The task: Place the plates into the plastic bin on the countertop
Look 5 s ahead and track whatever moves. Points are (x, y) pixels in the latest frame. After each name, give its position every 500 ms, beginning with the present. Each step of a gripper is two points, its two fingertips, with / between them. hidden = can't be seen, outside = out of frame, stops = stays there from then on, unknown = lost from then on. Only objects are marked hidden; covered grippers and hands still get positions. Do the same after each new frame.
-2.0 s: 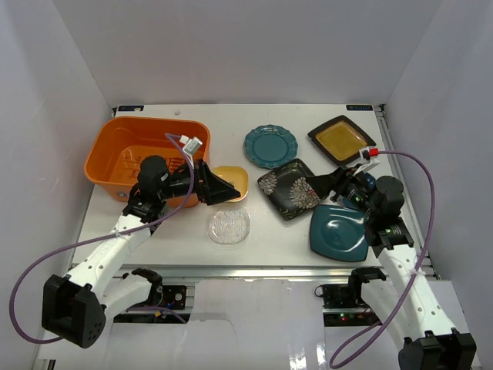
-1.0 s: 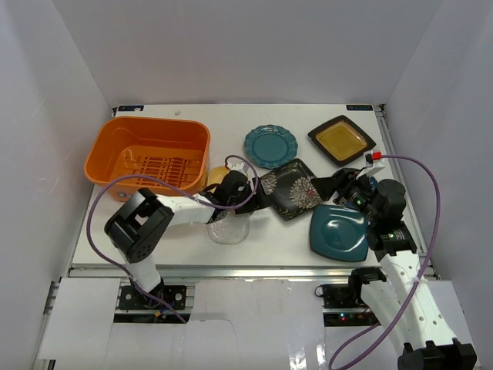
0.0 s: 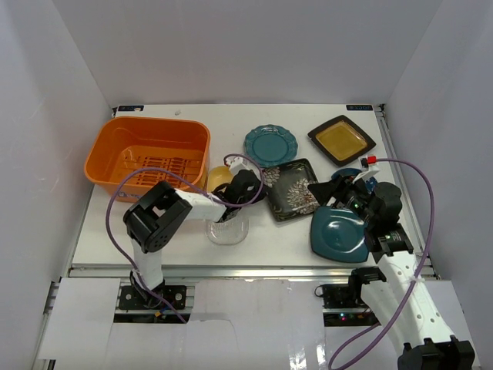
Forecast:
black floral square plate: (292, 190) (270, 163) (199, 144) (139, 143) (154, 157) (156, 167) stops
teal round scalloped plate: (270, 146) (270, 146) (270, 146) (270, 146) (270, 146) (270, 146) (268, 144) (278, 134) (268, 142) (256, 143) (150, 112)
robot's left gripper: (268, 188)/(268, 188) (254, 174)/(254, 174) (166, 133)/(166, 133) (120, 165)/(120, 165) (130, 165)/(133, 159) (123, 157)/(136, 138) (168, 130)/(184, 122) (217, 133)/(231, 129) (236, 146)/(251, 142) (242, 143)/(243, 143) (134, 124)/(135, 123)
robot's right gripper: (309, 185)/(322, 184) (309, 184)/(322, 184) (308, 180)/(321, 180) (295, 185)/(308, 186) (284, 171)/(298, 177) (286, 158)/(296, 167) (285, 154)/(285, 155) (298, 145)/(298, 146) (292, 147)/(292, 147) (288, 143)/(290, 150) (296, 149)/(302, 150)

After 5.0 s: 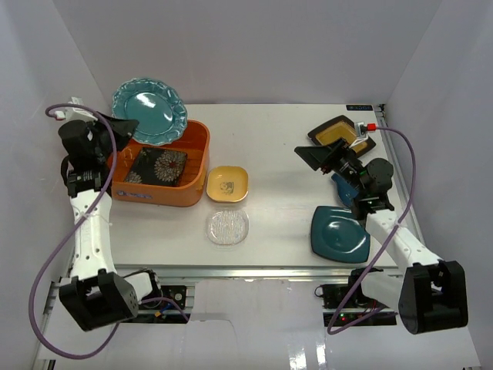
teal round scalloped plate: (149, 111) (156, 149) (165, 159) (162, 163) (155, 166) stops
amber square plate with black rim: (341, 140) (341, 140) (341, 140) (341, 140) (341, 140) (339, 140) (333, 131) (301, 132) (270, 157) (260, 169) (242, 150)
robot's left gripper: (136, 122)/(137, 121) (145, 161)/(146, 159) (143, 170)/(156, 155) (130, 151)/(148, 135) (149, 138)/(168, 126) (186, 128)/(201, 126) (189, 128)/(203, 126) (210, 138)/(220, 137) (222, 157)/(235, 159) (236, 172)/(236, 172) (231, 160)/(231, 160)
robot's right gripper: (296, 148)/(302, 148) (300, 159)/(313, 161) (306, 159)/(323, 164) (334, 155)/(349, 165) (367, 142)/(375, 152) (359, 140)/(364, 149) (353, 139)/(353, 139) (339, 114)/(339, 114) (288, 149)/(288, 149) (282, 153)/(282, 154) (283, 154)/(285, 160)

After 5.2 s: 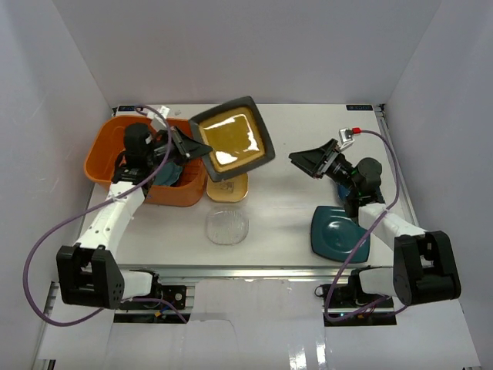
amber square plate with black rim: (232, 139) (155, 136) (157, 154) (156, 156) (152, 164) stops
blue leaf-shaped plate: (359, 190) (359, 190) (359, 190) (359, 190) (359, 190) (356, 189) (346, 183) (320, 177) (280, 191) (254, 179) (152, 124)
robot's left gripper: (210, 148)/(210, 148) (144, 153)/(144, 153) (145, 168)/(148, 162) (135, 162)/(147, 142) (134, 131)/(151, 116) (231, 166)/(244, 171) (234, 173)/(247, 180) (243, 178)/(255, 183) (251, 193)/(266, 197) (252, 190)/(254, 190) (143, 144)/(144, 142)
robot's right gripper: (290, 154)/(292, 159) (300, 162)/(307, 164) (304, 169)/(316, 171) (316, 168)/(332, 174) (362, 179)/(373, 192) (372, 198)/(381, 216) (374, 195)/(374, 196) (344, 166)/(344, 166) (302, 177)/(303, 177) (295, 172)/(305, 176) (296, 181)/(307, 183)

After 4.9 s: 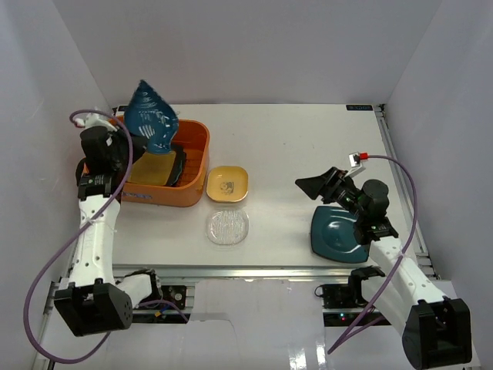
blue leaf-shaped plate: (151, 119) (157, 151) (156, 153) (154, 167) (149, 166) stops
dark teal square plate: (340, 234) (340, 234) (340, 234) (338, 231) (323, 213) (323, 211) (323, 211) (322, 205) (289, 159) (199, 152) (161, 154)
robot's left gripper: (147, 141)/(149, 139) (150, 169)/(154, 163) (145, 153)/(159, 136) (168, 138)/(187, 129) (243, 188)/(260, 191) (273, 214)/(291, 213) (294, 215)/(305, 212) (301, 213)/(301, 213) (262, 162)/(262, 162) (144, 140)/(144, 140) (147, 164)/(147, 164)
robot's right gripper: (297, 180)/(307, 181) (297, 187)/(311, 189) (310, 207)/(329, 214) (308, 208)/(326, 217) (292, 182)/(307, 190) (315, 157)/(323, 160) (317, 169)/(326, 172) (318, 172)/(327, 174) (321, 167)/(337, 167) (310, 176)/(324, 178) (300, 183)/(313, 185)

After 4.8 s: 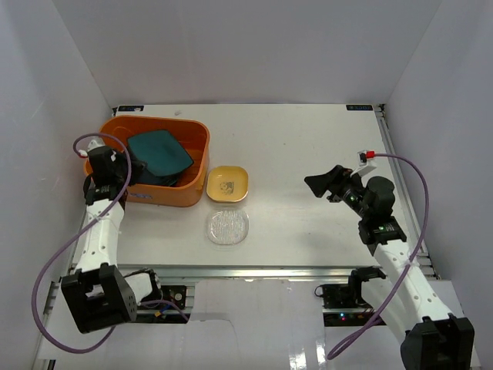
small yellow square plate: (227, 184) (227, 184) (227, 184) (228, 185) (229, 165) (200, 139) (164, 153) (171, 152) stops
robot's left gripper: (145, 163)/(145, 163) (141, 168)/(150, 154) (119, 153)/(134, 134) (176, 145)/(193, 141) (201, 162)/(216, 172) (181, 153)/(201, 159) (163, 176)/(185, 172) (191, 218)/(206, 212) (207, 236)/(216, 233) (200, 231)/(209, 229) (203, 235)/(207, 234)
robot's right gripper: (305, 178)/(320, 179) (287, 191)/(301, 193) (256, 195)/(273, 196) (243, 180)/(252, 181) (252, 180)/(252, 180) (216, 109)/(216, 109) (178, 146)/(182, 144) (195, 143)/(212, 137) (248, 179)/(264, 174) (251, 184)/(266, 179) (254, 184)/(268, 179)

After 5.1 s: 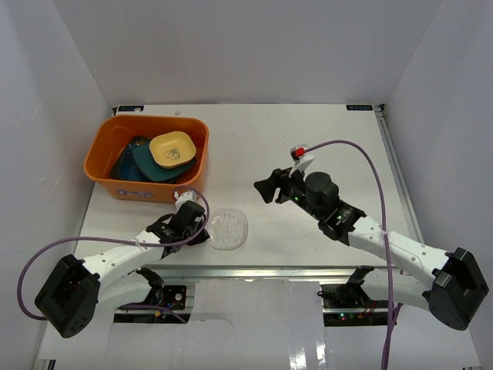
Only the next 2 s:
clear glass plate: (227, 229) (238, 172) (186, 142) (173, 145) (173, 147)
robot's left gripper: (206, 235)/(206, 235) (222, 205)/(222, 205) (159, 135)/(159, 135) (144, 151)/(164, 137) (182, 151)/(200, 157)
robot's right gripper: (254, 183)/(269, 178) (270, 183)/(285, 177) (274, 191)/(289, 185) (268, 196)/(284, 190) (284, 180)/(307, 175)

